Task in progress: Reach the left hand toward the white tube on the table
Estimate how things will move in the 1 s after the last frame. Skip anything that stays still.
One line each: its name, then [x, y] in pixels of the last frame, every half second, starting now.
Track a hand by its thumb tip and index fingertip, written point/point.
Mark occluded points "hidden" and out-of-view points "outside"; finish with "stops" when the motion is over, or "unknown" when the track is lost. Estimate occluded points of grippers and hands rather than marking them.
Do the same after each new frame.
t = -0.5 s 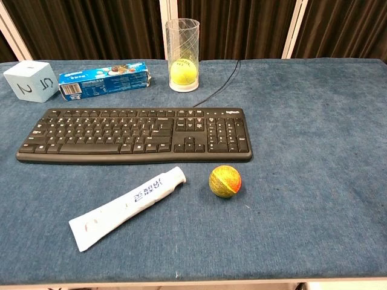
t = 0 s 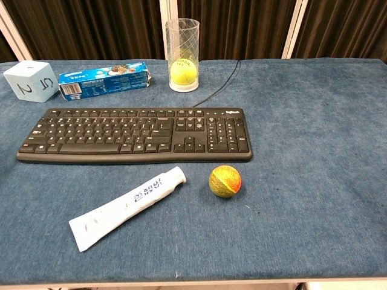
left black robot hand: outside [0, 145]/[18, 123] [0, 156]/[31, 142]

